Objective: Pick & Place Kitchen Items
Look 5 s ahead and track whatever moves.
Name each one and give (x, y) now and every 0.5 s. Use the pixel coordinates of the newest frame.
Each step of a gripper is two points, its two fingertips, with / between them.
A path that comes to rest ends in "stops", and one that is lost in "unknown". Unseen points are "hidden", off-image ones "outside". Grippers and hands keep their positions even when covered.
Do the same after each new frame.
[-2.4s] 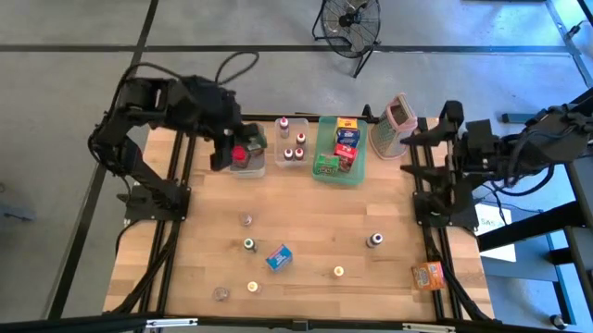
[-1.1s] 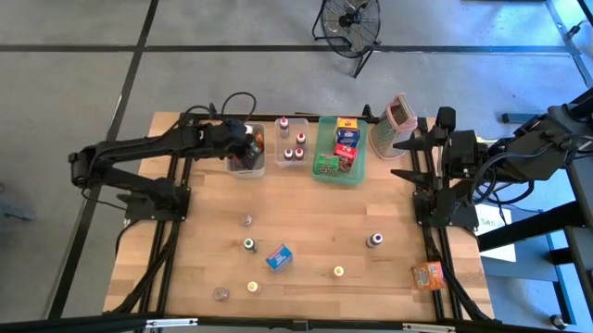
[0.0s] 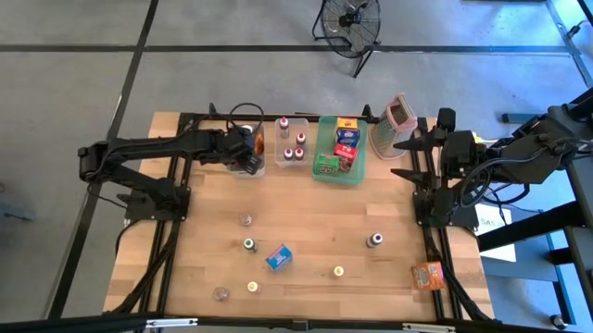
robot's left gripper: (243, 152)/(249, 155) (243, 154)/(249, 157) (241, 146)/(247, 148) (243, 149)/(250, 152) (244, 150)/(252, 153) (242, 148)/(250, 151) (239, 148)/(248, 152) (241, 145)/(250, 148) (244, 140)/(250, 146) (244, 153)/(248, 163) (246, 160)/(250, 173)
robot's right gripper: (391, 170)/(393, 147) (391, 171)/(393, 147) (391, 170)/(393, 147) (390, 171)/(393, 147) (391, 171)/(393, 147) (391, 171)/(393, 148) (391, 172)/(393, 149) (391, 172)/(393, 148) (391, 176)/(393, 153) (380, 190)/(381, 167) (372, 205)/(373, 182)

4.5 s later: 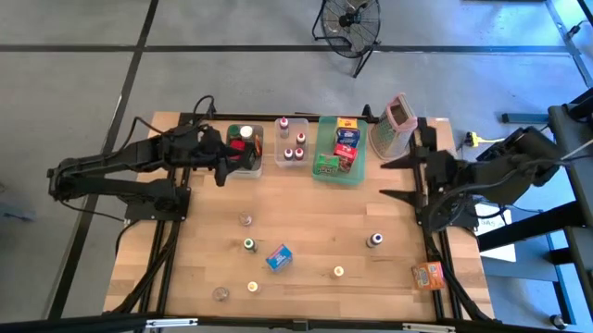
robot's left gripper: (244, 153)/(248, 163) (246, 160)/(250, 173) (246, 183)/(247, 196) (250, 219)/(247, 238) (249, 235)/(244, 256) (251, 239)/(248, 259) (252, 238)/(249, 258) (251, 239)/(249, 259) (249, 237)/(247, 256) stops
robot's right gripper: (380, 190)/(381, 167) (372, 205)/(373, 182) (356, 224)/(357, 202) (349, 253)/(347, 230) stops

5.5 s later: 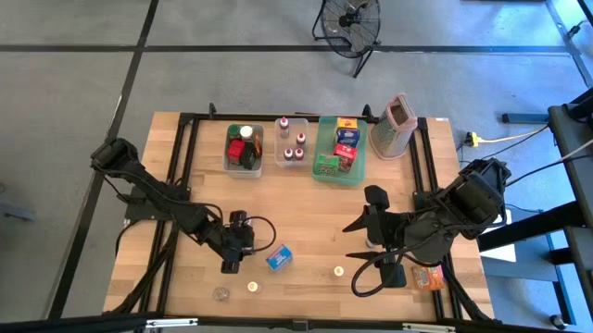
small green bottle with white cap: (250, 246) (250, 246) (252, 229) (255, 201) (259, 173) (273, 147) (290, 122) (291, 124) (292, 126) hidden hidden
robot's left gripper: (253, 241)/(251, 254) (252, 244)/(252, 252) (251, 247)/(251, 254) (249, 240)/(248, 247) (262, 180)/(263, 189) (275, 120)/(277, 127) (293, 116)/(295, 123) (298, 105)/(300, 111) (297, 109)/(299, 114) stops
robot's right gripper: (347, 255)/(343, 232) (347, 255)/(344, 232) (348, 259)/(345, 236) (349, 259)/(345, 236) (350, 261)/(345, 237) (343, 249)/(341, 226) (340, 242)/(339, 218) (341, 235)/(341, 212) (339, 230)/(340, 207) stops

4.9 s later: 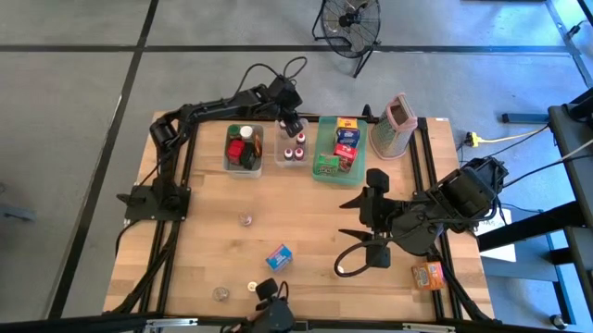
robot's left gripper: (297, 114)/(299, 119) (298, 113)/(301, 118) (297, 118)/(300, 122) (298, 116)/(300, 121) (297, 117)/(300, 122) (298, 119)/(300, 124) (297, 119)/(300, 125) (298, 118)/(301, 123) (298, 104)/(301, 110) (281, 100)/(283, 107) (270, 119)/(273, 126)
robot's right gripper: (339, 229)/(341, 207) (339, 229)/(341, 207) (339, 229)/(341, 206) (339, 229)/(341, 206) (338, 229)/(340, 207) (338, 229)/(339, 207) (337, 229)/(339, 207) (336, 228)/(338, 205) (337, 228)/(338, 205) (339, 234)/(340, 212) (339, 244)/(340, 215)

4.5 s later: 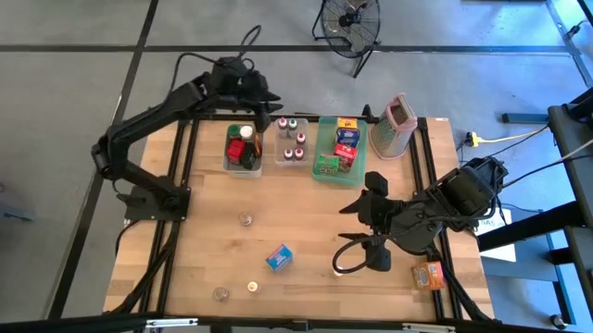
robot's left gripper: (281, 100)/(283, 107) (270, 119)/(273, 126) (273, 131)/(275, 138) (263, 150)/(263, 158) (257, 167)/(257, 176) (252, 161)/(253, 170) (253, 158)/(253, 166) stops
robot's right gripper: (339, 234)/(340, 212) (339, 244)/(340, 215) (360, 259)/(365, 230) (367, 269)/(371, 240) (387, 253)/(397, 230) (381, 246)/(393, 226) (373, 247)/(384, 229) (374, 247)/(384, 229) (373, 243)/(381, 229) (375, 242)/(381, 232) (378, 241)/(382, 235)

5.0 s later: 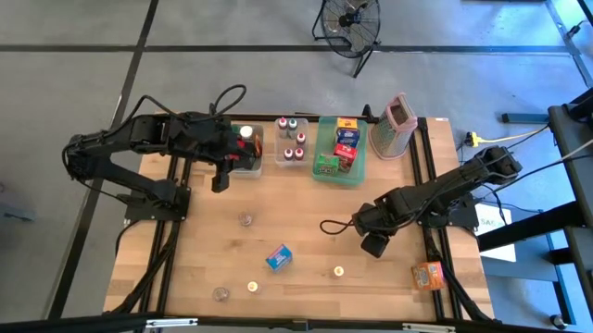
small green bottle with white cap: (293, 128) (293, 128) (293, 128) (293, 128) (293, 128) (293, 128) (293, 128) (300, 127) (306, 126) stops
small blue bottle with white cap: hidden hidden (347, 179) (317, 146) (304, 127) (302, 126) (302, 127) hidden hidden hidden hidden
robot's left gripper: (253, 157)/(253, 164) (251, 158)/(251, 165) (245, 161)/(245, 167) (233, 163)/(233, 170) (228, 162)/(227, 169) (228, 161)/(228, 167) stops
robot's right gripper: (378, 241)/(382, 235) (379, 235)/(383, 229) (362, 190)/(365, 183) (326, 146)/(327, 138) (313, 122)/(315, 115) (310, 119)/(312, 113) (311, 121)/(312, 115) (311, 128)/(312, 122) (319, 130)/(320, 124) stops

